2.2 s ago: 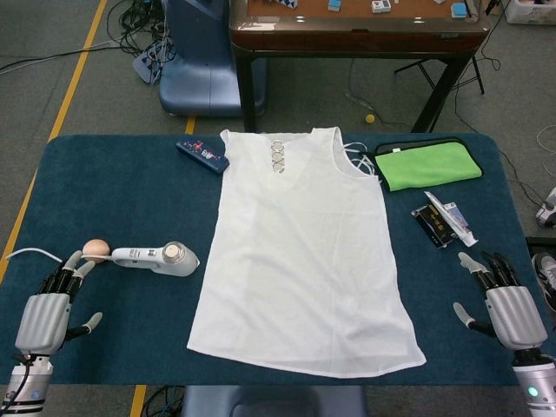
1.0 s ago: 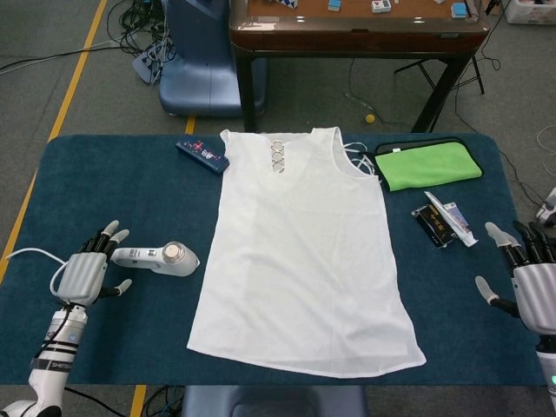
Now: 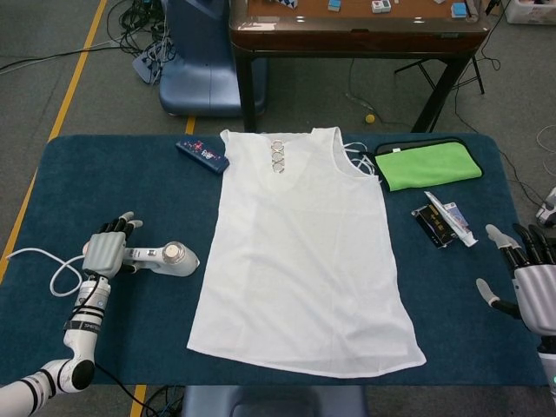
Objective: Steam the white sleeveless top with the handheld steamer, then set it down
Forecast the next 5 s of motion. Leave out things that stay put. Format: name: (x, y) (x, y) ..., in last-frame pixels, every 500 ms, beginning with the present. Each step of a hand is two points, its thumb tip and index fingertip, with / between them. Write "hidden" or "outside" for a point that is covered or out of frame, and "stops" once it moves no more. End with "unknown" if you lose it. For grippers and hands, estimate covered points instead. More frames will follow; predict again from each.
white handheld steamer: (159, 259) (159, 259) (162, 259) (168, 258) (178, 256) (203, 261) (232, 269) (250, 272) (253, 271) (243, 265) (242, 268)
left robot hand: (136, 268)/(142, 222) (144, 265)/(148, 232) (151, 262)/(154, 239) (156, 260)/(158, 240) (164, 258)/(166, 237) (186, 262)/(189, 240) (217, 269)/(219, 246) (237, 273)/(239, 250) (240, 271)/(244, 249) (230, 265)/(233, 244) (229, 268)/(232, 247)
right robot hand: (478, 280)/(487, 226) (478, 280)/(487, 227) (479, 281)/(488, 228) (477, 282)/(486, 229) (464, 286)/(469, 233) (429, 296)/(417, 252) (389, 311)/(359, 282) (369, 324)/(340, 299) (364, 327)/(337, 303) stops

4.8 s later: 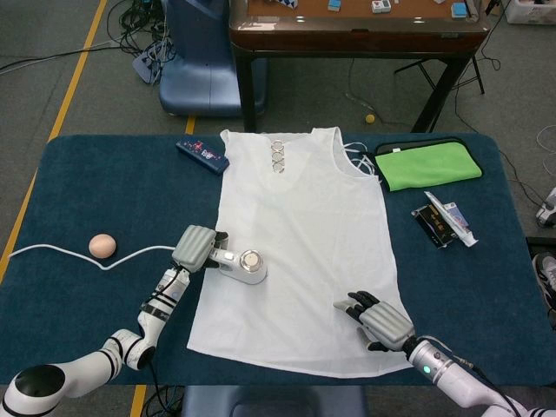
white handheld steamer: (233, 264) (256, 275) (247, 270) (220, 260) (211, 255) (232, 256) (245, 259) (230, 249) (204, 242) (177, 237) (170, 235)
left robot hand: (220, 264)/(223, 243) (242, 274)/(246, 254) (234, 270)/(238, 250) (207, 262)/(210, 242) (198, 257)/(201, 236) (219, 256)/(222, 235) (234, 258)/(238, 237) (218, 250)/(221, 230) (192, 245)/(192, 224) (164, 242)/(161, 220) (160, 240)/(156, 218)
right robot hand: (359, 328)/(334, 304) (361, 330)/(336, 305) (359, 331)/(334, 306) (357, 331)/(331, 307) (357, 331)/(331, 307) (358, 329)/(333, 305) (358, 330)/(333, 306) (356, 331)/(332, 306) (356, 329)/(331, 303) (360, 320)/(334, 291) (371, 310)/(346, 279)

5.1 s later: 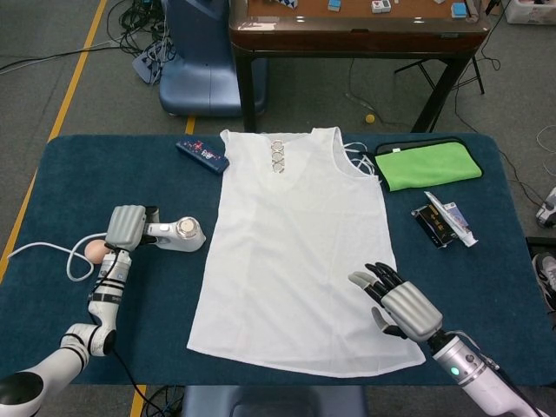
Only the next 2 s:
left robot hand: (160, 240)/(156, 218) (161, 240)/(162, 205) (152, 245)/(149, 188) (148, 248)/(145, 192) (143, 254)/(136, 199)
right robot hand: (374, 308)/(349, 277) (375, 307)/(351, 275) (374, 307)/(350, 275) (377, 306)/(353, 274) (402, 291)/(382, 255)

